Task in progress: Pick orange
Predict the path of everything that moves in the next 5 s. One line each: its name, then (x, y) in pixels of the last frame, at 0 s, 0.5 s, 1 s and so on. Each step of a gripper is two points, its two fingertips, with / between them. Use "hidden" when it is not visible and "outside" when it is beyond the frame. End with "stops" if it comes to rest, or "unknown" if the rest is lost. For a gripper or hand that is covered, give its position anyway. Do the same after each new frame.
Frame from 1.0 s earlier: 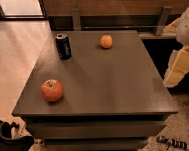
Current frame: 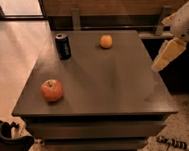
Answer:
robot gripper: (154, 69)/(162, 22) (142, 61)/(156, 21) (129, 54)/(149, 20) (120, 49)/(143, 20) (115, 49)/(138, 23) (111, 48)/(133, 26) (104, 46)/(125, 27) (99, 45)/(117, 29) (95, 45)/(108, 35) (96, 44)/(106, 35) (97, 43)/(104, 36)

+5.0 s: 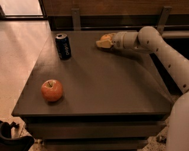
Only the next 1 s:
orange: (106, 41) (105, 38) (104, 36)
robot gripper: (97, 43)/(104, 36) (96, 41)/(103, 34) (95, 40)/(102, 32)

